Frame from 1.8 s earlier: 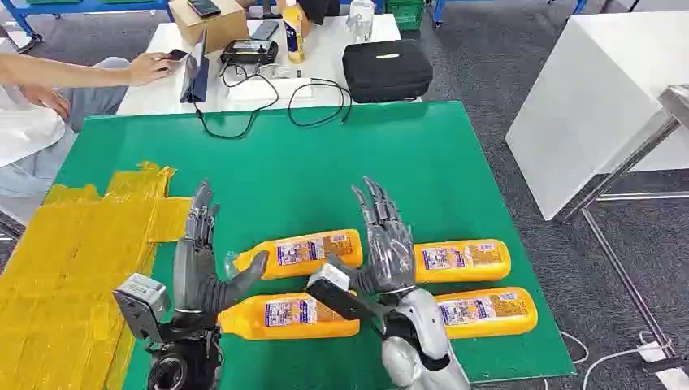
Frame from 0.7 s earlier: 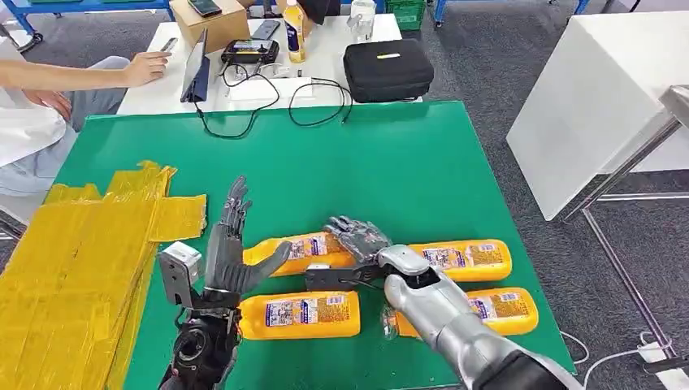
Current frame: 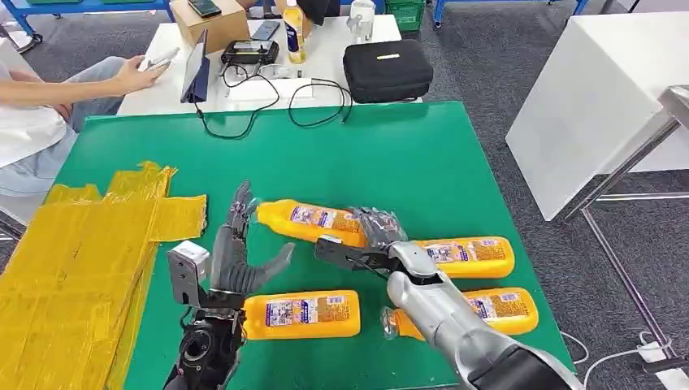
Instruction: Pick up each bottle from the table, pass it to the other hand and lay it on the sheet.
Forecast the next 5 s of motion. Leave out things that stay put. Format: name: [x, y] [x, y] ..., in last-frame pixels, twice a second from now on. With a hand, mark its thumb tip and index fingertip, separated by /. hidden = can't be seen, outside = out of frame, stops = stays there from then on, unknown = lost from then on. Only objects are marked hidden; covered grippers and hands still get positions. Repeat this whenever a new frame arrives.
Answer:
orange bottle: [313, 223] [313, 205] [325, 180] [326, 162] [302, 172] [284, 181] [300, 182] [323, 174] [298, 183] [244, 209] [226, 215]
left robot hand: [291, 246]/[248, 183] [294, 249]/[252, 183] [297, 251]/[257, 189] [298, 254]/[264, 197] [276, 239]/[239, 181] [257, 227]/[217, 167] [253, 227]/[213, 164] [256, 234]/[222, 167] [262, 240]/[233, 169] [264, 239]/[242, 166] [259, 234]/[239, 164]
right robot hand: [339, 243]/[349, 210] [337, 229]/[353, 197] [347, 223]/[367, 182] [351, 221]/[375, 170] [331, 236]/[360, 179] [317, 250]/[349, 187] [328, 250]/[360, 190] [343, 240]/[379, 185] [330, 247]/[360, 189] [296, 269]/[315, 203] [282, 273]/[298, 208]
person's right hand: [143, 57]/[168, 64] [145, 57]/[169, 62] [145, 58]/[167, 65] [148, 62]/[166, 68] [149, 61]/[167, 67] [150, 60]/[168, 67] [154, 62]/[170, 65] [158, 55]/[172, 62] [160, 48]/[172, 62] [156, 59]/[164, 66] [149, 57]/[157, 65]

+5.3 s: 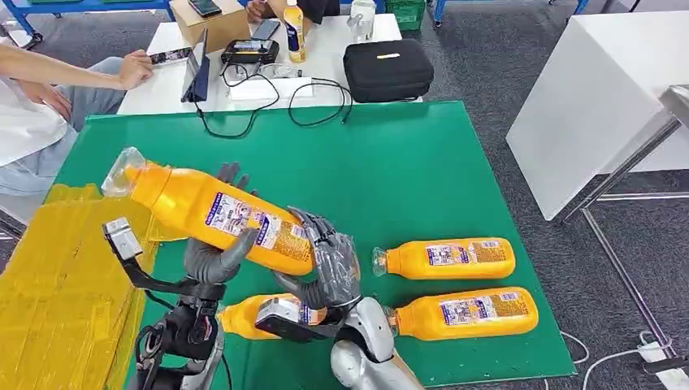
orange bottle: [217, 218] [214, 214] [195, 205] [118, 173] [90, 183] [109, 220] [115, 233] [135, 224] [135, 213] [136, 203] [136, 204]
left robot hand: [252, 231]/[228, 165] [234, 214]/[214, 166] [221, 202]/[192, 158] [163, 169]/[103, 137] [133, 182]/[93, 157] [138, 222]/[134, 186] [142, 238]/[140, 203] [154, 235]/[157, 197] [166, 225]/[144, 181] [178, 214]/[131, 165] [136, 149]/[50, 95]
right robot hand: [276, 274]/[290, 209] [273, 271]/[287, 205] [274, 266]/[295, 196] [297, 251]/[344, 168] [346, 232]/[400, 150] [368, 223]/[424, 142] [371, 221]/[427, 139] [376, 220]/[433, 140] [363, 229]/[412, 146] [351, 239]/[392, 152] [283, 314]/[268, 232]

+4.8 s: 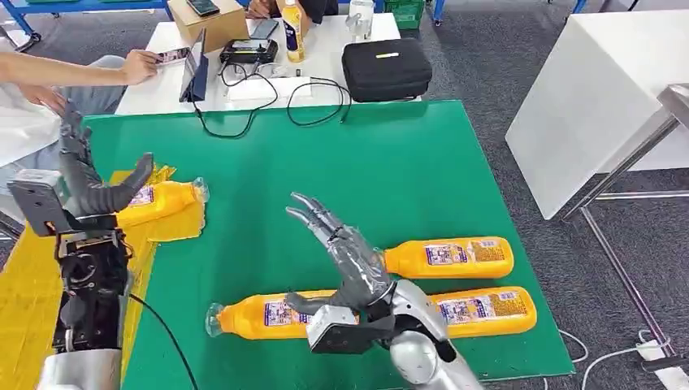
orange bottle: [286, 315] [286, 315] [286, 315] [307, 305] [328, 295] [344, 287] [347, 280] [337, 270] [330, 257] [338, 234] [345, 211]
orange bottle: [464, 315] [464, 315] [464, 315] [471, 317] [479, 320] [487, 324] [487, 323] stops
left robot hand: [149, 156]/[69, 105] [116, 139]/[20, 82] [116, 143]/[23, 89] [115, 155]/[26, 106] [113, 167]/[29, 123] [113, 174]/[33, 133] [119, 174]/[40, 133] [135, 171]/[60, 128] [153, 171]/[86, 126] [192, 183]/[146, 129] [231, 195]/[206, 133]
right robot hand: [289, 298]/[287, 210] [274, 336]/[238, 264] [276, 336]/[248, 276] [299, 330]/[275, 270] [322, 323]/[302, 263] [339, 315]/[324, 257] [339, 303]/[330, 253] [328, 285]/[324, 242] [322, 273]/[325, 230] [328, 255]/[342, 208] [334, 236]/[358, 187]

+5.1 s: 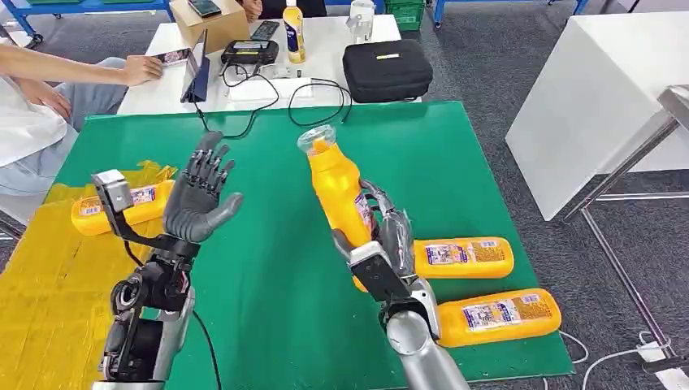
orange bottle: [137, 205] [137, 205] [137, 205] [124, 82] [138, 93] [143, 97] stops
orange bottle: [347, 207] [342, 201] [325, 204] [295, 210] [277, 219] [260, 227] [252, 230] [250, 231] [249, 229] [239, 219] [178, 181]
left robot hand: [239, 197]/[217, 134] [267, 215]/[258, 147] [265, 217]/[258, 150] [259, 221]/[254, 154] [263, 222]/[257, 158] [256, 224]/[252, 159] [248, 226]/[245, 171] [247, 227]/[239, 183] [252, 222]/[236, 182] [245, 209]/[224, 170] [201, 172]/[170, 136]
right robot hand: [335, 233]/[362, 183] [334, 232]/[362, 180] [319, 237]/[344, 184] [292, 248]/[312, 192] [278, 255]/[293, 199] [264, 262]/[273, 206] [257, 268]/[263, 210] [256, 269]/[262, 211] [253, 263]/[260, 216] [254, 267]/[271, 207] [294, 242]/[344, 159]
person's right hand: [154, 58]/[163, 65] [151, 56]/[160, 64] [129, 179]/[126, 201] [114, 95]/[157, 111] [118, 98]/[135, 111] [140, 78]/[149, 88] [155, 63]/[166, 72] [154, 62]/[164, 70] stops

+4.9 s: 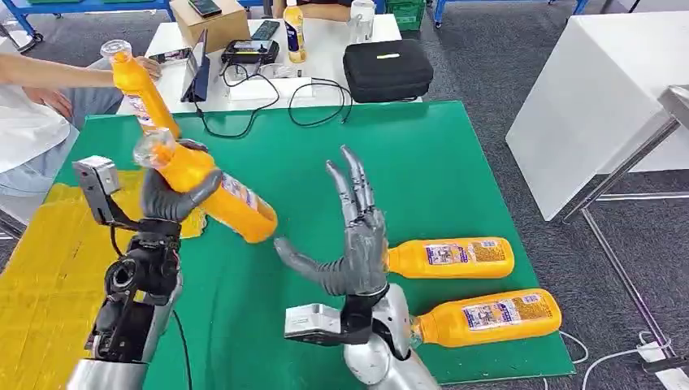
orange bottle: [209, 189] [54, 152] [86, 203] [112, 244] [115, 247] [119, 249] stops
left robot hand: [219, 175]/[185, 141] [129, 164]/[112, 115] [146, 213]/[141, 172] [160, 253]/[163, 217] [165, 251]/[162, 214] [169, 249]/[161, 212] [171, 241]/[155, 204] [159, 208]/[117, 159] [146, 189]/[83, 131] [140, 193]/[73, 129] [146, 198]/[86, 129]
right robot hand: [278, 243]/[329, 164] [361, 238]/[405, 138] [379, 233]/[425, 139] [392, 228]/[439, 139] [383, 227]/[428, 139] [375, 225]/[418, 139] [369, 225]/[410, 140] [368, 228]/[409, 146] [369, 229]/[411, 150] [386, 233]/[419, 157] [418, 245]/[434, 174]
person's right hand: [150, 59]/[160, 68] [152, 59]/[163, 68] [151, 59]/[161, 67] [151, 58]/[161, 67] [152, 60]/[162, 68] [153, 61]/[164, 68] [154, 61]/[165, 69] [153, 60]/[163, 68] [152, 59]/[163, 67] [143, 67]/[153, 74] [121, 86]/[131, 93]

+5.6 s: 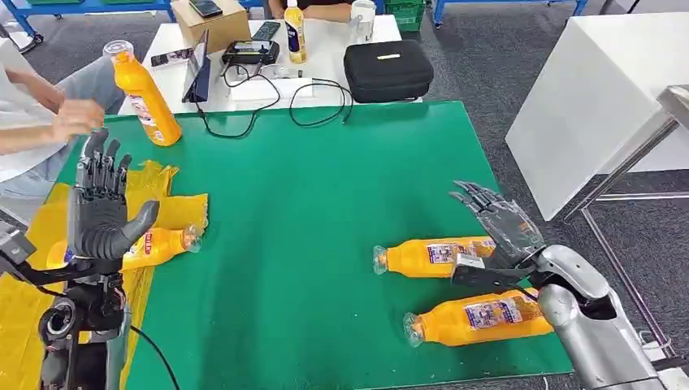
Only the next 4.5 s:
orange bottle: [122, 250] [108, 190] [94, 130] [93, 101] [102, 94] stops
orange bottle: [447, 259] [447, 258] [447, 257] [441, 252] [432, 243] [425, 236] [422, 178] [421, 161] [405, 165] [404, 166]
left robot hand: [154, 204]/[101, 130] [162, 200]/[113, 129] [170, 196]/[125, 129] [178, 193]/[135, 129] [185, 191]/[142, 129] [187, 191]/[147, 129] [221, 200]/[192, 134] [284, 237]/[272, 164] [309, 253]/[303, 177] [310, 253]/[305, 177]
right robot hand: [458, 259]/[451, 194] [464, 261]/[459, 205] [471, 264]/[466, 216] [461, 263]/[455, 221] [441, 260]/[431, 221] [430, 255]/[418, 216] [417, 206]/[432, 159] [402, 189]/[440, 146] [385, 192]/[427, 151] [385, 192]/[426, 152]
person's right hand: [95, 109]/[103, 116] [93, 117]/[109, 127] [92, 125]/[114, 137] [90, 118]/[109, 129] [87, 101]/[97, 110] [133, 70]/[143, 76] [156, 55]/[165, 63] stops

